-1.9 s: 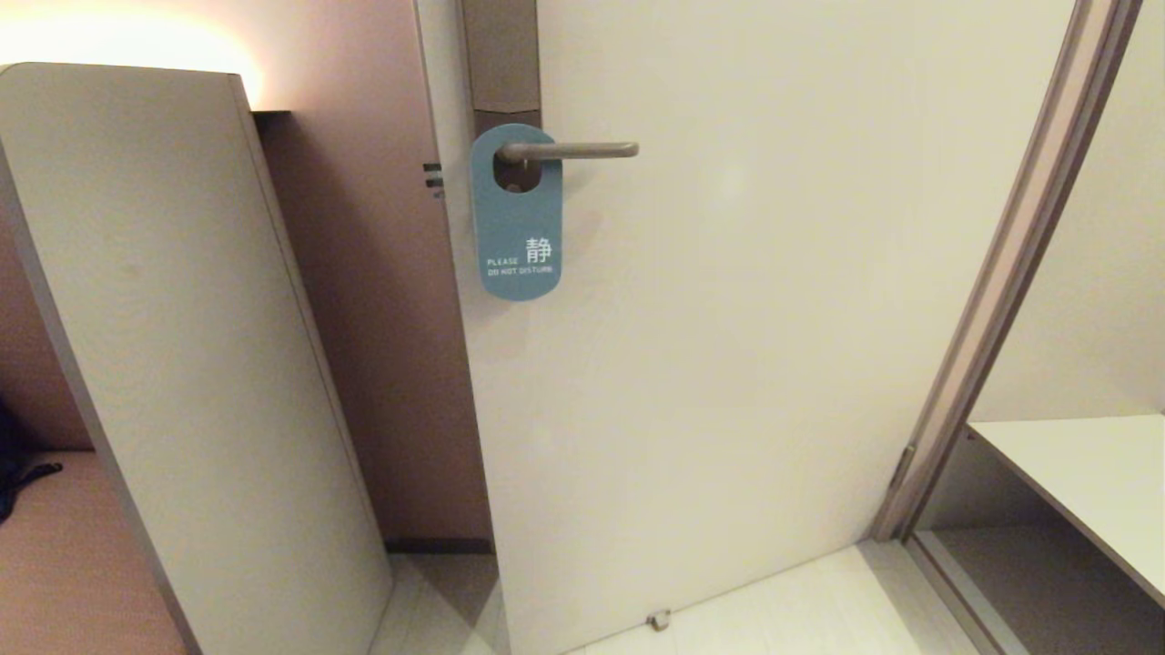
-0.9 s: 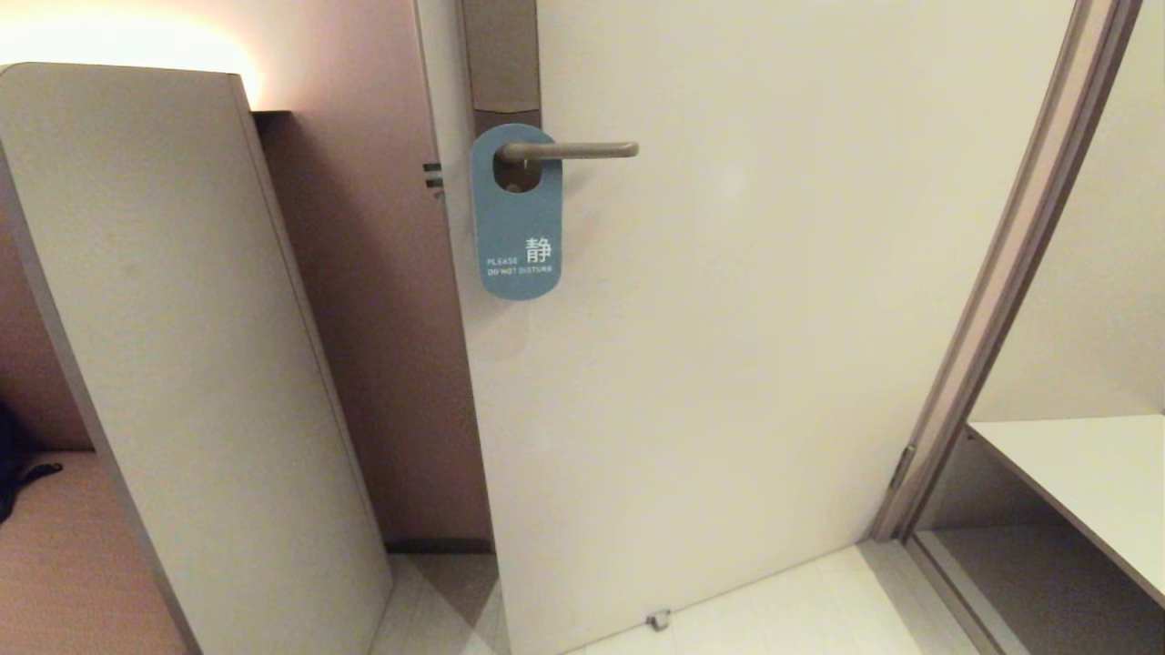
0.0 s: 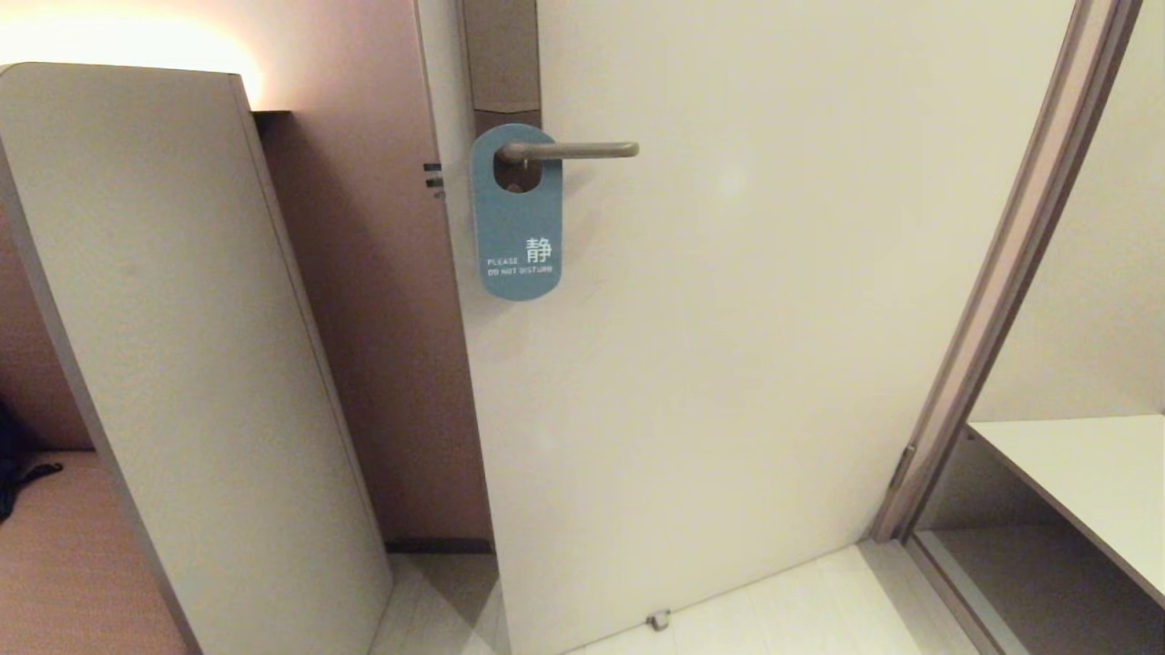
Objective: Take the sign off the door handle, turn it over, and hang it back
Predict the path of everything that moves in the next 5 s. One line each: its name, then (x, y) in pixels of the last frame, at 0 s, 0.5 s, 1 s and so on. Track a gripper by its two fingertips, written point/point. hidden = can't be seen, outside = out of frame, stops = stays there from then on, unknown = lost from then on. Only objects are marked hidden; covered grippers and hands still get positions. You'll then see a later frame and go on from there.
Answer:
robot's left gripper: outside outside (174, 382)/(175, 383) (323, 318)/(325, 318) (397, 263)/(399, 264) (405, 254)/(425, 263) (428, 259)/(455, 271) (456, 240)/(477, 259) (476, 234)/(497, 256) (493, 226)/(514, 249) (521, 231)/(542, 254)

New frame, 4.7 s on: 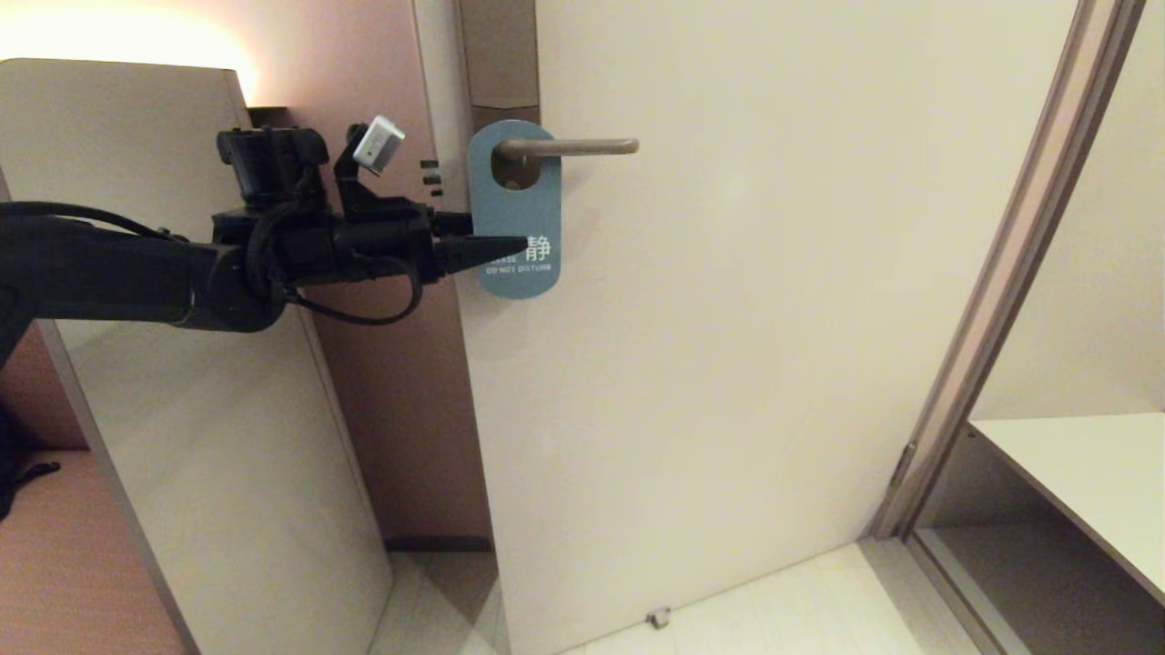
robot's left gripper: (502, 226)/(523, 248) (527, 231)/(548, 251) (530, 225)/(552, 243) (531, 226)/(553, 245) (531, 228)/(547, 240) (535, 225)/(536, 226) (530, 206)/(531, 206) (530, 206)/(532, 207) (523, 219)/(524, 220) (521, 216)/(523, 216) (537, 217)/(539, 217)

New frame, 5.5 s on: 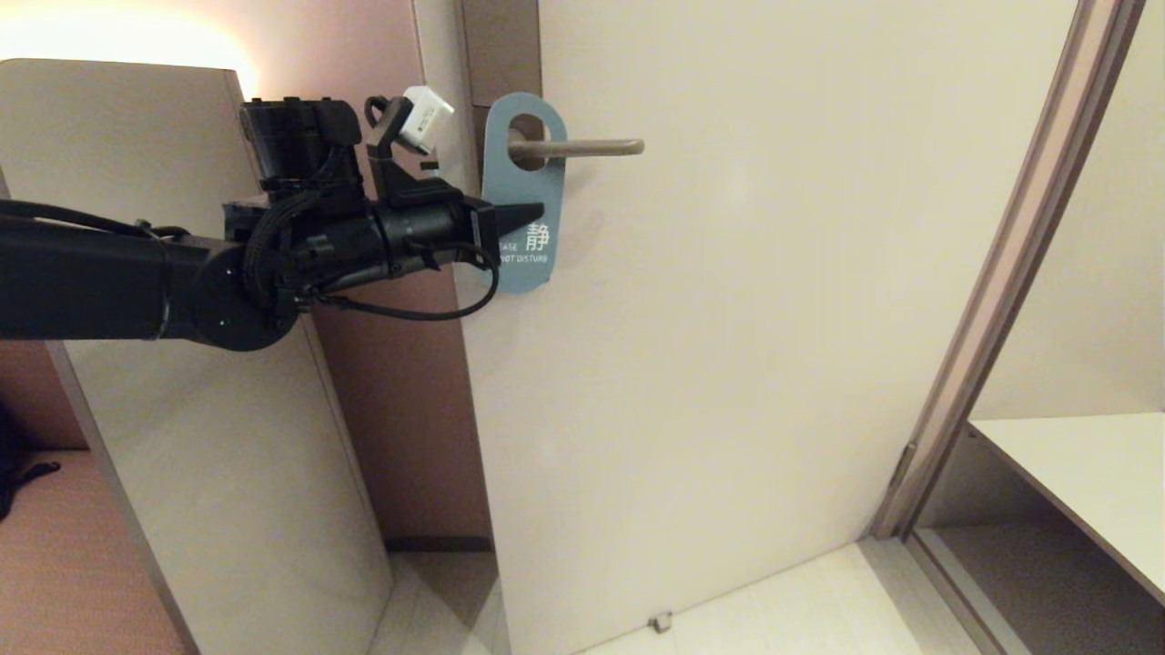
blue do-not-disturb sign: (521, 193) (527, 199) (537, 202) (556, 205) (574, 198) (586, 196) (591, 198) (593, 200) (599, 200) (604, 193) (609, 196)
robot's left gripper: (537, 214)/(539, 215) (540, 217)/(542, 217) (549, 220)/(551, 221) (563, 232)/(565, 233) (580, 214)/(582, 215) (587, 218)/(590, 219) (601, 218)/(604, 219) (594, 220)/(596, 220) (601, 218)/(603, 219) (606, 211)/(608, 211) (612, 217)/(614, 217)

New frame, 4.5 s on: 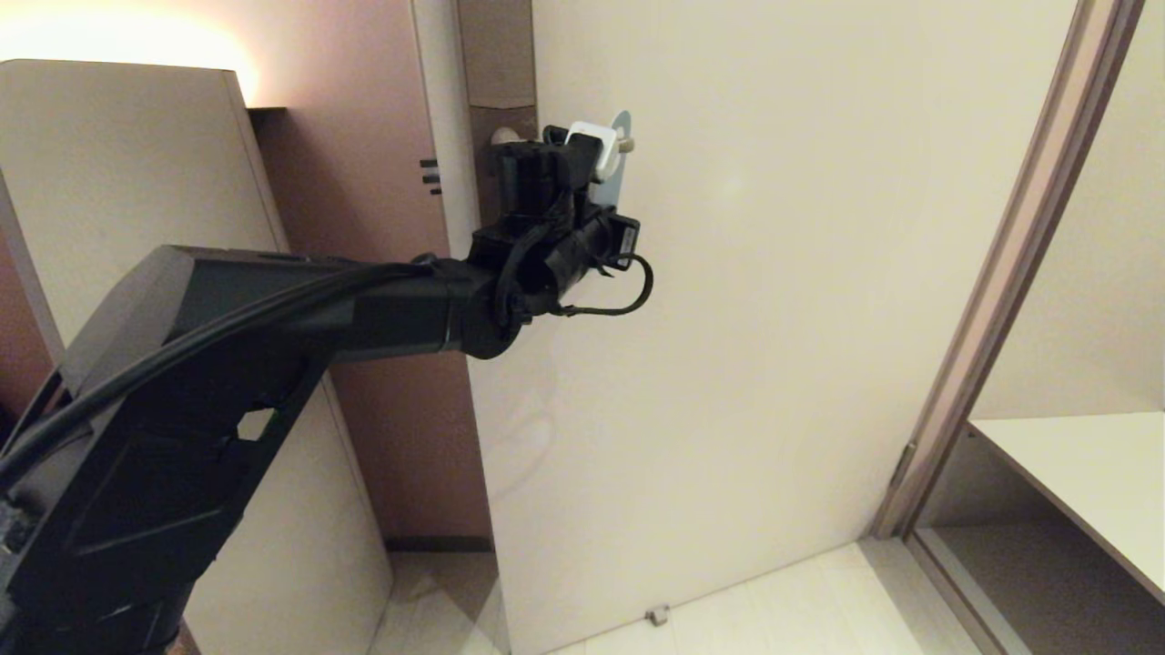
blue do-not-disturb sign: (604, 193) (609, 197) (614, 200) (620, 196) (654, 188) (713, 179) (795, 224) (777, 280) (739, 328) (727, 351) (726, 355)
robot's left gripper: (606, 211)/(609, 211) (613, 217)/(615, 218) (629, 219)/(631, 220) (633, 219)/(635, 219) (639, 207)/(641, 208) (719, 201)/(722, 203) (794, 254)/(798, 255) (780, 325)/(783, 327) (747, 395)/(750, 398) stops

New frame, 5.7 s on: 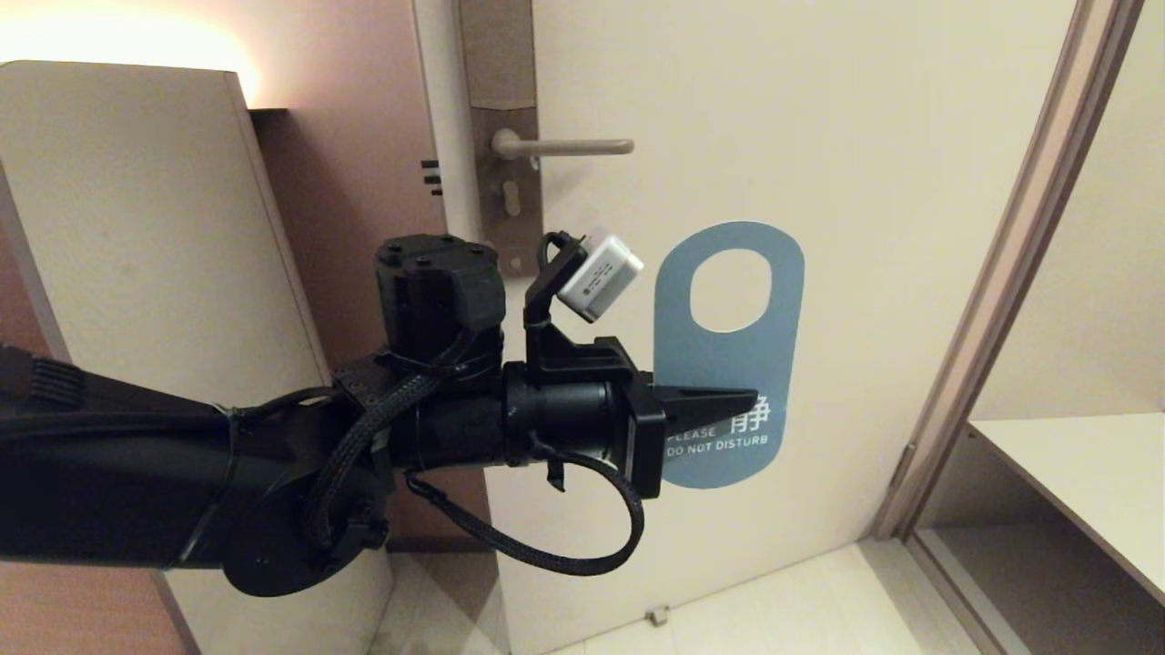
blue do-not-disturb sign: (726, 355) (738, 355) (747, 355) (753, 353) (760, 351) (769, 351) (795, 339) (837, 321) (853, 332) (861, 340) (856, 357)
robot's left gripper: (743, 400)/(746, 402) (753, 397)/(755, 400) (761, 393)/(763, 395) (766, 391)/(768, 393) (769, 392)/(771, 394) (781, 390)/(783, 392) (808, 377)/(811, 378) (867, 366)/(870, 368) (881, 368)/(884, 369) (887, 378)/(889, 379) (881, 393)/(884, 395)
robot's right gripper: outside (1112, 631)/(1113, 628) (1040, 589)/(1060, 541) (1003, 589)/(1029, 519) (943, 550)/(953, 460) (855, 496)/(867, 408) (830, 499)/(835, 402) stops

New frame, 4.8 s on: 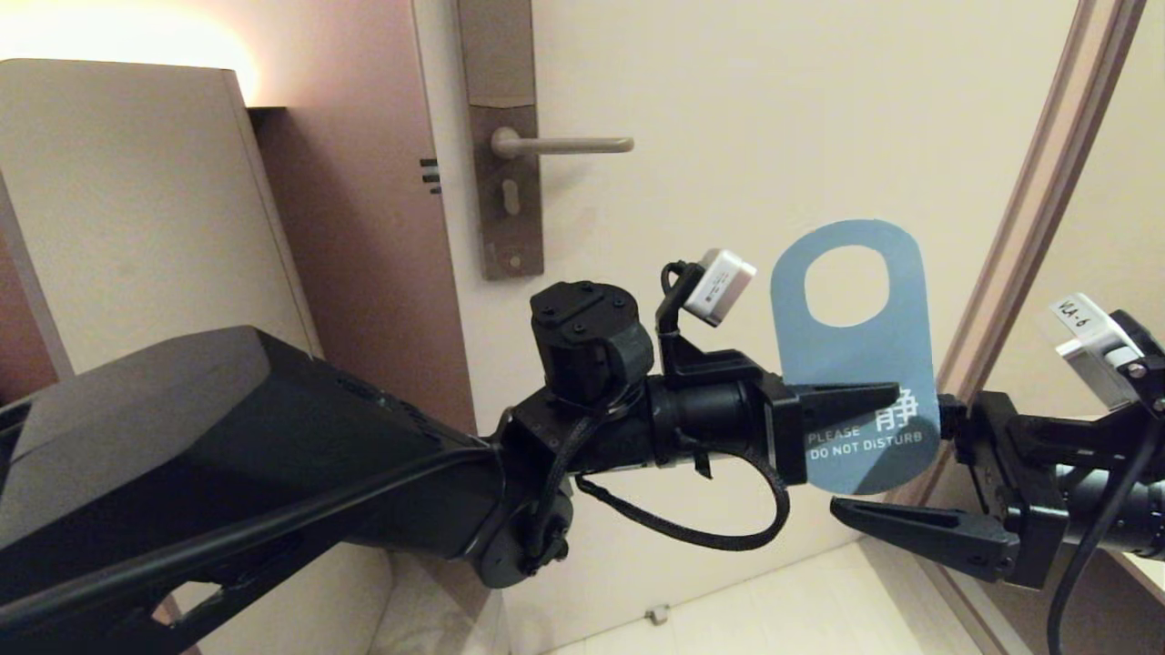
blue do-not-disturb sign: (856, 357) (855, 359) (854, 367) (860, 371) (854, 372) (848, 373) (850, 387) (855, 404) (860, 422) (866, 430) (871, 437)
robot's left gripper: (881, 394)/(884, 395) (881, 396)/(884, 398) (877, 402)/(880, 403) (875, 408)/(878, 409) (858, 401)/(889, 419) (816, 394)/(883, 431) (760, 397)/(833, 444) (657, 399)/(720, 456) (583, 398)/(642, 464) (510, 422)/(523, 435) (306, 424)/(307, 424)
robot's right gripper: (832, 500)/(837, 402) (833, 498)/(838, 404) (834, 457)/(835, 441) (833, 451)/(833, 447) (830, 449)/(830, 446) (829, 452)/(829, 449) (831, 451)/(831, 449) (834, 474)/(834, 471) (845, 497)/(845, 494) (855, 517)/(855, 514) (857, 515)/(858, 512)

